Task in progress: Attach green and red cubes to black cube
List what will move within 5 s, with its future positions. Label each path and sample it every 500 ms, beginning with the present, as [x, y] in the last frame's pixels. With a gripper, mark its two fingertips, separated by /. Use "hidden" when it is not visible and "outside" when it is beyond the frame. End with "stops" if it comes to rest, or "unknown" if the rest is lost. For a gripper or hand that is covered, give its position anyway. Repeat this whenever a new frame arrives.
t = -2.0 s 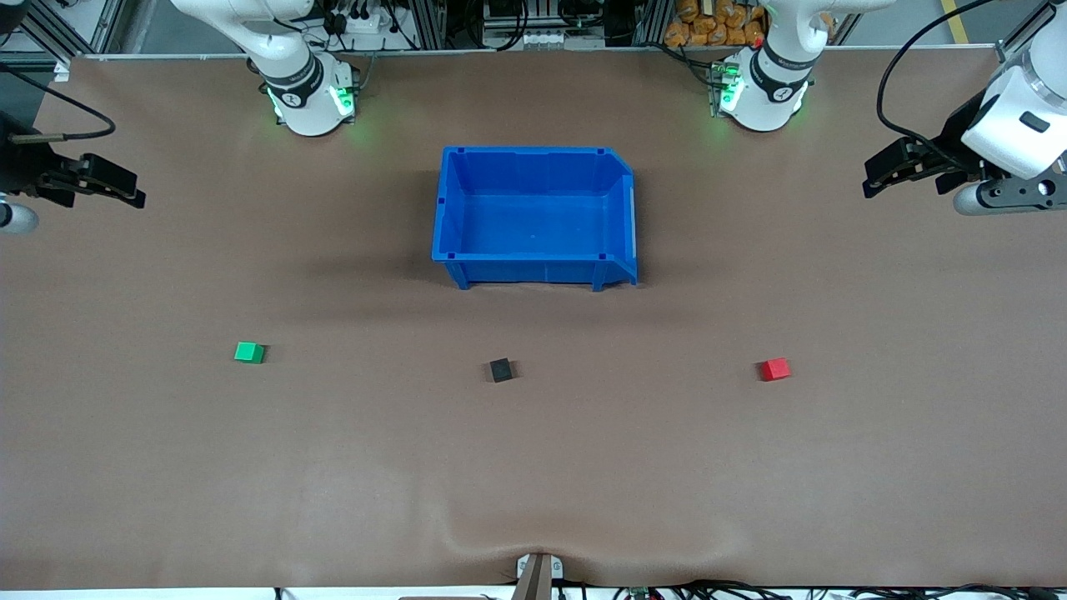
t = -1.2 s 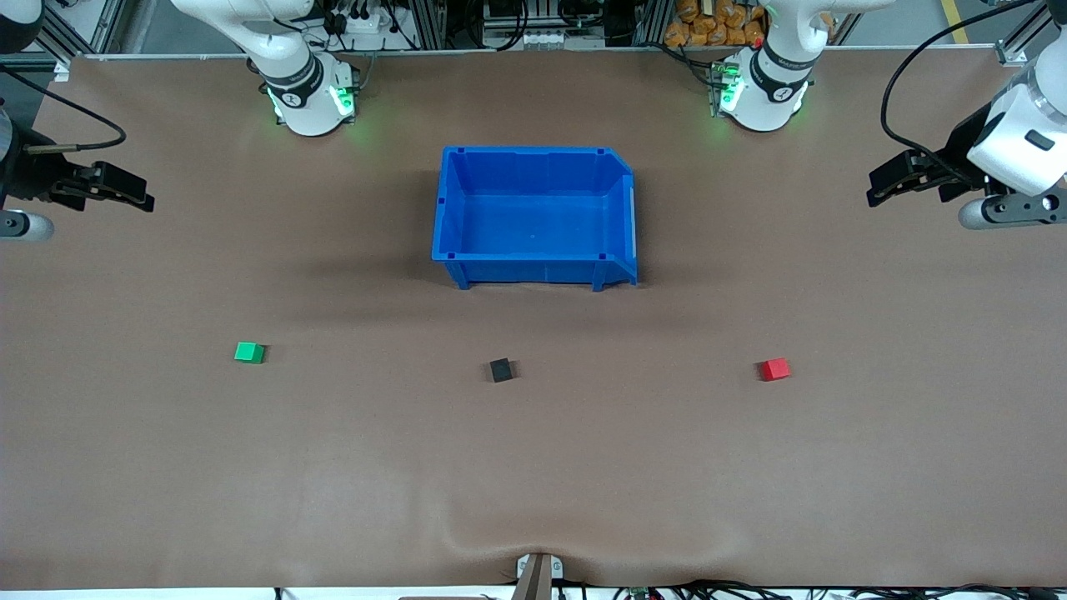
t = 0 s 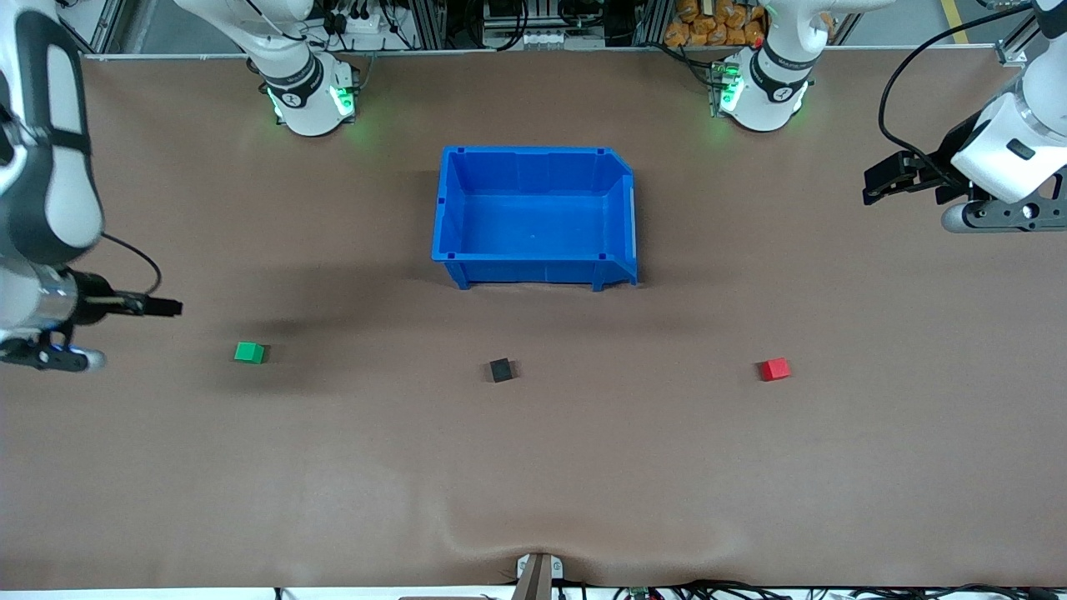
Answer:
robot's left gripper: [873, 204]/[942, 202] [870, 204]/[939, 202] [858, 204]/[926, 202] [852, 217]/[918, 213] [821, 242]/[879, 229] [791, 275]/[839, 263] [782, 332]/[825, 318] [766, 369]/[805, 358] [767, 379]/[803, 370] [769, 380]/[795, 373] [774, 384]/[791, 379]
robot's right gripper: [127, 299]/[177, 306] [162, 333]/[208, 337] [205, 345]/[248, 350] [229, 348]/[270, 354] [232, 345]/[273, 351] [230, 350]/[270, 355] [231, 347]/[271, 353] [236, 345]/[270, 350] [246, 347]/[263, 349] [245, 349]/[262, 349] [231, 361]/[250, 355]

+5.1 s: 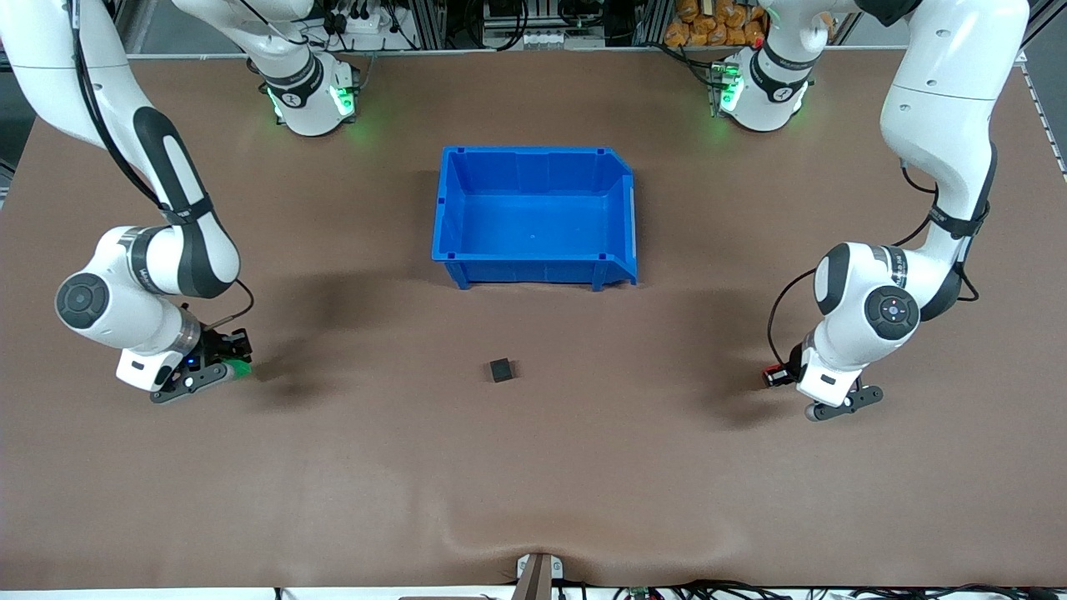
green cube: [237, 367] [212, 393] [317, 385] [423, 377] hidden hidden hidden hidden hidden hidden [482, 367]
red cube: [775, 373] [770, 385] [743, 384] [716, 384] [707, 383] [711, 381] [710, 379] [712, 375] [715, 372] [714, 369] [695, 366]
robot's left gripper: [775, 386]/[791, 380] [774, 397]/[790, 389] [735, 397]/[748, 386] [710, 395]/[723, 383] [710, 394]/[723, 381] [718, 394]/[731, 380] [713, 388]/[727, 375] [720, 383]/[734, 370] [723, 383]/[736, 370] [722, 381]/[736, 368] [716, 375]/[730, 362]
robot's right gripper: [228, 365]/[246, 357] [202, 397]/[219, 382] [302, 415]/[311, 395] [434, 391]/[434, 373] [455, 385]/[453, 367] [465, 389]/[465, 371] [472, 387]/[471, 368] [479, 379]/[479, 357] [466, 385]/[470, 342] [413, 409]/[429, 366] [343, 437]/[377, 400]

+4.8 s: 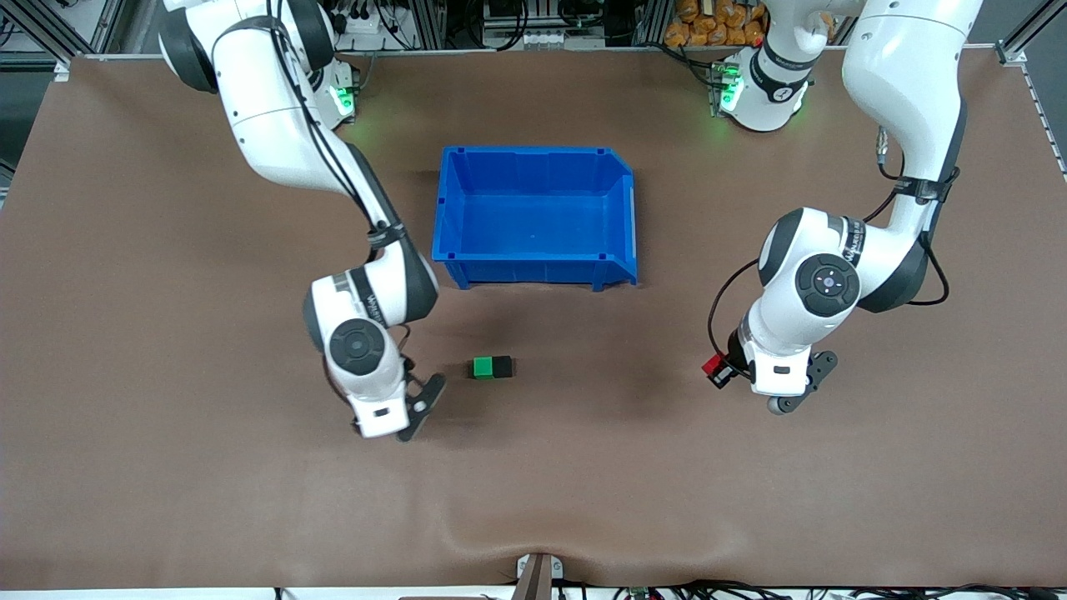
red cube: [714, 367] [662, 365] [591, 377] [572, 372] [553, 368] [538, 369] [530, 371] stops
robot's left gripper: [721, 378]/[734, 365] [667, 375]/[680, 361] [598, 386]/[608, 370] [566, 383]/[572, 365] [556, 374]/[560, 357] [546, 375]/[548, 357] [539, 379]/[539, 362] [532, 381]/[531, 363] [536, 379]/[536, 361] stops
robot's right gripper: [373, 424]/[400, 384] [278, 454]/[323, 423] [167, 462]/[222, 445] [141, 462]/[195, 439] [139, 452]/[188, 419] [107, 423]/[159, 387] [113, 402]/[160, 365] [106, 400]/[154, 363] stops

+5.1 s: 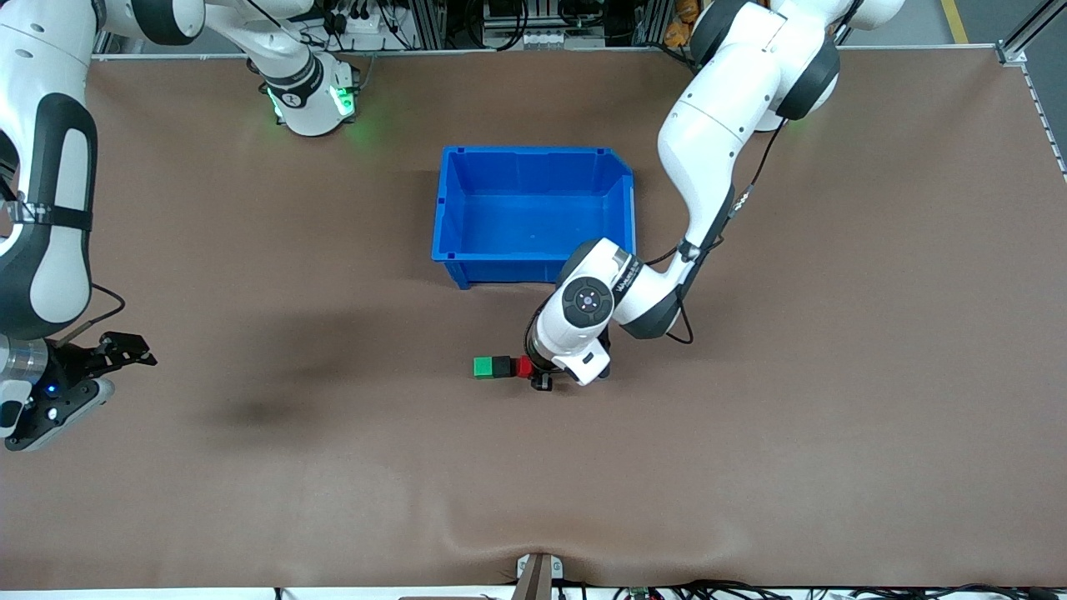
robot's left gripper: [534, 371]/[534, 353] [539, 379]/[539, 340] [565, 382]/[568, 336] [614, 369]/[632, 322] [670, 346]/[703, 299] [759, 309]/[811, 273] [847, 262]/[912, 240] [887, 223]/[957, 209] [878, 198]/[944, 186] [878, 177]/[945, 168] [888, 164]/[959, 159]
robot's right gripper: [104, 396]/[151, 361] [105, 396]/[152, 361] [102, 395]/[151, 361] [83, 365]/[138, 336] [71, 298]/[133, 278] [92, 228]/[154, 218] [59, 208]/[125, 203] [45, 197]/[111, 197] [46, 202]/[113, 201] [48, 207]/[115, 207] [47, 210]/[114, 210]

